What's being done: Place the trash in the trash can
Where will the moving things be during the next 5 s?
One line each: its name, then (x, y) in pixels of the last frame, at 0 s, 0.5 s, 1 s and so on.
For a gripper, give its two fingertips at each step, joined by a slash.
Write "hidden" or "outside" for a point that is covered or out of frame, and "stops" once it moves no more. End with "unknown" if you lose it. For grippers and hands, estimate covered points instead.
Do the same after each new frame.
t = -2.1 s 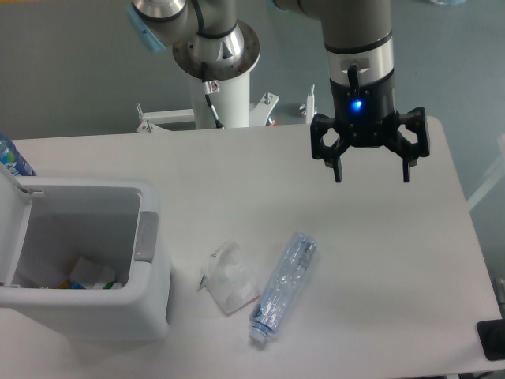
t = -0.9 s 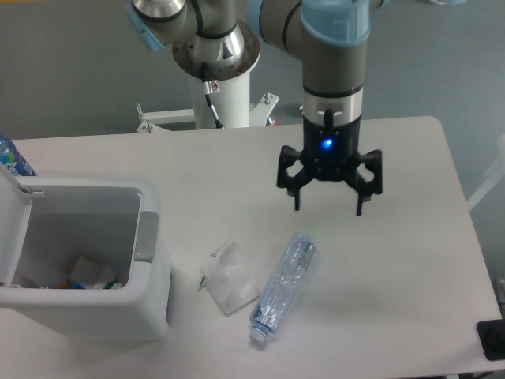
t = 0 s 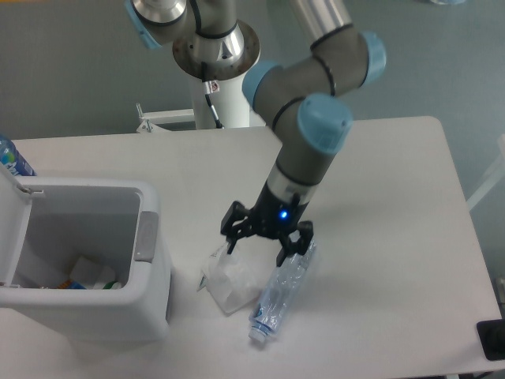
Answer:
white plastic wrapper: (229, 278) (229, 278) (229, 278) (231, 278) (234, 279) (239, 280) (249, 278) (259, 276) (188, 238) (117, 228) (86, 241)
gripper: (278, 261)/(232, 249) (261, 280)/(217, 268) (253, 290)/(210, 278) (239, 289)/(222, 285) (231, 284)/(231, 284) (232, 275)/(232, 275) (245, 270)/(245, 270) (267, 267)/(267, 267) (189, 211)/(189, 211) (109, 204)/(109, 204) (67, 222)/(66, 222)

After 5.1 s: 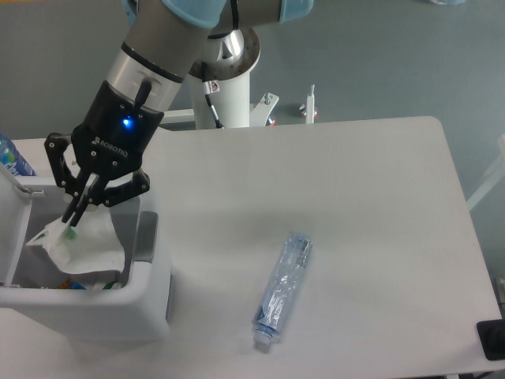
white plastic wrapper: (83, 242) (107, 267) stops
gripper: (67, 224)/(65, 223) (128, 232)/(59, 209) (234, 223)/(165, 211) (327, 234)/(261, 241) (340, 274)/(281, 274) (332, 303)/(283, 288) (308, 315)/(263, 301) (308, 315)/(264, 301) (299, 316)/(257, 302) (291, 312)/(250, 297) (300, 304)/(260, 290)

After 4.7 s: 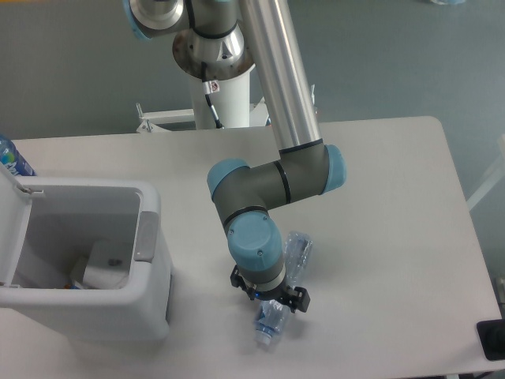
clear plastic bottle: (283, 287) (283, 287) (283, 287) (284, 287) (285, 288) (292, 294) (317, 313) (338, 316) (291, 284) (175, 257) (96, 250)
gripper: (294, 308)/(254, 293) (303, 302)/(263, 288) (303, 305)/(264, 291) (297, 304)/(268, 294) (296, 304)/(269, 294) (298, 305)/(270, 296) (333, 333)/(299, 326) (367, 333)/(321, 336) (319, 297)/(265, 305) (209, 278)/(149, 277) (91, 261)/(37, 252)

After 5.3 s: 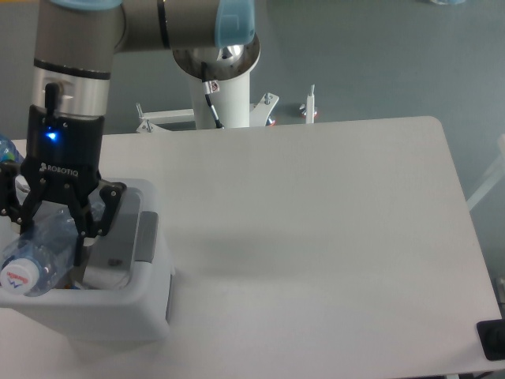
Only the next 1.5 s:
clear plastic bottle: (52, 246) (90, 242) (109, 247) (116, 253)
gripper: (75, 263)/(24, 253) (86, 254)/(17, 240) (114, 247)/(42, 236) (245, 227)/(173, 230)

